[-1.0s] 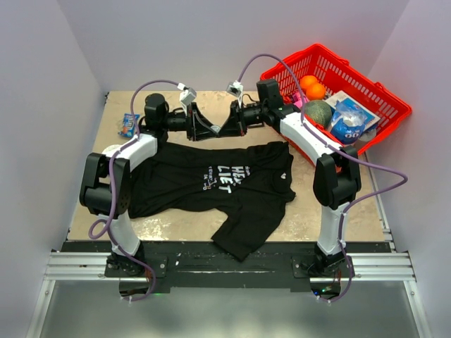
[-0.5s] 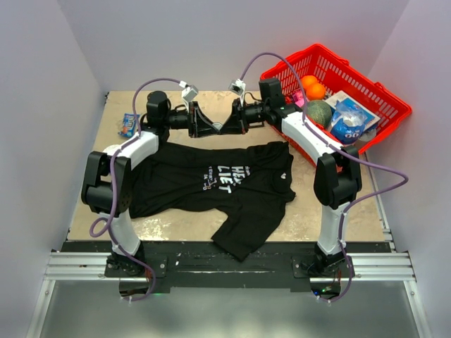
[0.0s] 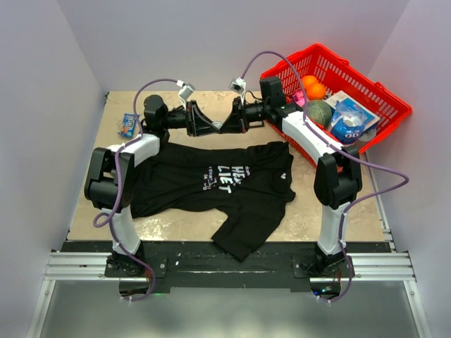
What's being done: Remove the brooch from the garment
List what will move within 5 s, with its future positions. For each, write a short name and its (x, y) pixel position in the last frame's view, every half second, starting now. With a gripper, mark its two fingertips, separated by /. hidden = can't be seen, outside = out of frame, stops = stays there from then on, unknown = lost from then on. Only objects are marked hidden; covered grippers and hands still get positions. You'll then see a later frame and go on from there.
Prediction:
robot's left gripper: (219, 127)/(219, 129) (218, 125)/(218, 126) (217, 128)/(217, 129) (217, 129)/(217, 130) (215, 131)/(215, 132) (213, 135)/(212, 137) (214, 133)/(214, 134) (214, 134)/(214, 140) (195, 124)/(204, 137) (187, 127)/(200, 139) (186, 130)/(199, 142)
robot's right gripper: (218, 132)/(218, 132) (218, 133)/(218, 132) (218, 135)/(218, 134) (218, 135)/(218, 135) (216, 137)/(216, 137) (215, 138)/(215, 138) (216, 137)/(216, 136) (215, 136)/(215, 135) (216, 132)/(216, 132) (241, 110)/(241, 109) (254, 124)/(254, 123)

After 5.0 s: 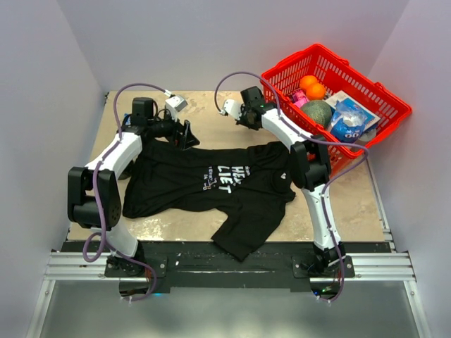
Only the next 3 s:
robot's left gripper: (186, 130)/(199, 142) (186, 131)/(199, 143) (187, 131)/(200, 143) (188, 132)/(200, 144) (189, 133)/(201, 144) (179, 102)/(195, 112) unknown
robot's right gripper: (254, 124)/(254, 123) (259, 118)/(259, 118) (259, 117)/(260, 117) (259, 120)/(261, 114) (252, 133)/(257, 122) (227, 81)/(248, 63) unknown

